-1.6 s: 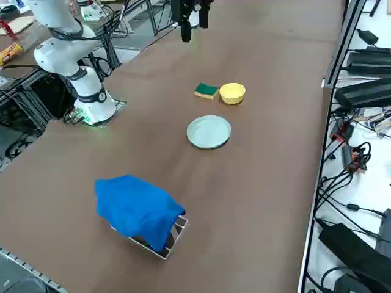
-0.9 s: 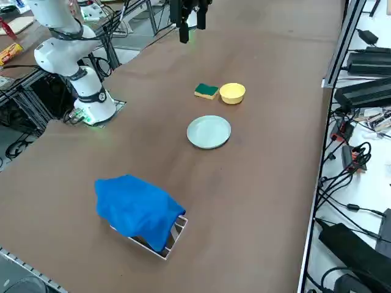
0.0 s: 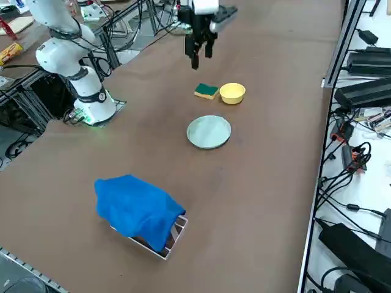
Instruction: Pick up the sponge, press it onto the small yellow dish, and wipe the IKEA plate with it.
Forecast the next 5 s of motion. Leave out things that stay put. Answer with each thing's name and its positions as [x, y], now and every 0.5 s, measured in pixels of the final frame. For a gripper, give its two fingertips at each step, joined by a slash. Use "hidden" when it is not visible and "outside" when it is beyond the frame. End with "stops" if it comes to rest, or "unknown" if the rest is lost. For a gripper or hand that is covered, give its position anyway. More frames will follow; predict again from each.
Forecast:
gripper: [195, 69]/[209, 58] [195, 78]/[208, 69] [200, 80]/[211, 70] [199, 81]/[208, 72] [200, 86]/[209, 77] [201, 88]/[210, 79] [202, 90]/[211, 81] [202, 92]/[211, 82] [201, 93]/[210, 84] [200, 94]/[210, 85] [199, 96]/[208, 87]

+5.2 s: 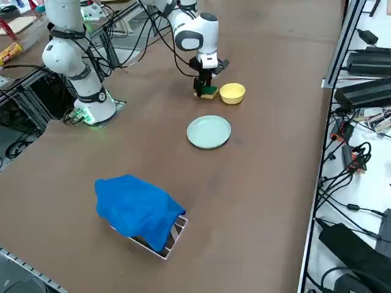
green and yellow sponge: [206, 92] [206, 92] [206, 92] [206, 90] [206, 88] [206, 86] [212, 79] [217, 75] [218, 76] [220, 77] [221, 78]
gripper: [199, 96]/[208, 88] [199, 97]/[208, 88] [199, 97]/[208, 89] [201, 97]/[207, 91] [204, 94]/[206, 91] [203, 88]/[205, 87] [208, 78]/[210, 77] [211, 78]/[213, 75] [211, 75]/[213, 73] [213, 78]/[214, 76] [217, 79]/[218, 77]

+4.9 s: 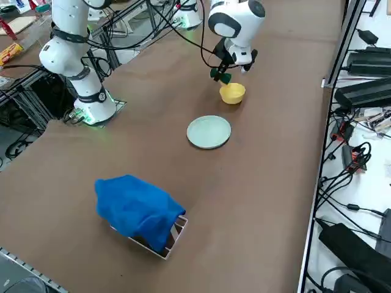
green and yellow sponge: [221, 78] [222, 81] [223, 84] [223, 86] [224, 89] [225, 89] [226, 88] [228, 85] [228, 85] [229, 86] [233, 86]
gripper: [216, 79]/[218, 77] [218, 82]/[219, 80] [217, 86]/[218, 84] [217, 90]/[218, 87] [219, 91]/[221, 89] [220, 91]/[221, 89] [222, 91]/[224, 89] [225, 88]/[226, 85] [224, 85]/[225, 83] [225, 89]/[225, 87] [229, 87]/[230, 85]

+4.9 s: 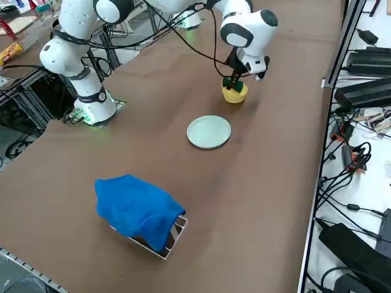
gripper: [229, 88]/[229, 85] [229, 87]/[229, 85] [229, 90]/[230, 88] [230, 92]/[230, 90] [230, 93]/[231, 91] [231, 95]/[231, 93] [231, 96]/[231, 94] [231, 96]/[232, 94] [231, 96]/[232, 94] [231, 96]/[232, 93] [233, 92]/[234, 89]

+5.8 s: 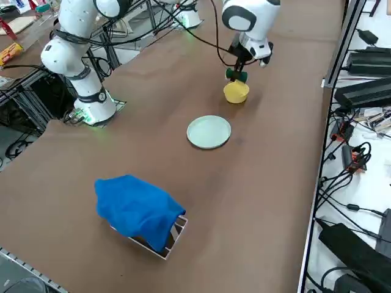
green and yellow sponge: [236, 76] [233, 86] [230, 95] [223, 108] [214, 123] [211, 127] [209, 131] [207, 134] [205, 136] [207, 136] [211, 135]
gripper: [233, 79]/[233, 77] [230, 79]/[231, 77] [226, 93]/[227, 91] [219, 114]/[220, 111] [210, 125]/[211, 123] [205, 132]/[206, 129] [206, 133]/[207, 130] [202, 136]/[203, 134] [202, 139]/[203, 136] [203, 142]/[204, 139] [208, 139]/[209, 136]

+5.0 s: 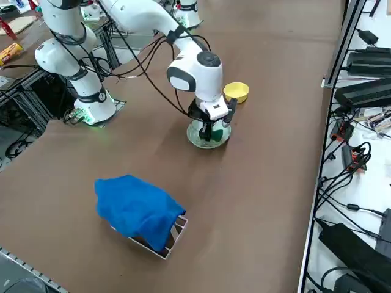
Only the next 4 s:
green and yellow sponge: [211, 135] [212, 130] [213, 125] [209, 125] [204, 128] [203, 132] [207, 133] [211, 130] [214, 125]
gripper: [208, 139]/[209, 136] [214, 129]/[215, 126] [212, 127]/[213, 124] [205, 126]/[206, 123] [201, 130]/[202, 128] [199, 136]/[200, 133] [205, 138]/[206, 135] [209, 133]/[210, 131] [211, 128]/[212, 125]

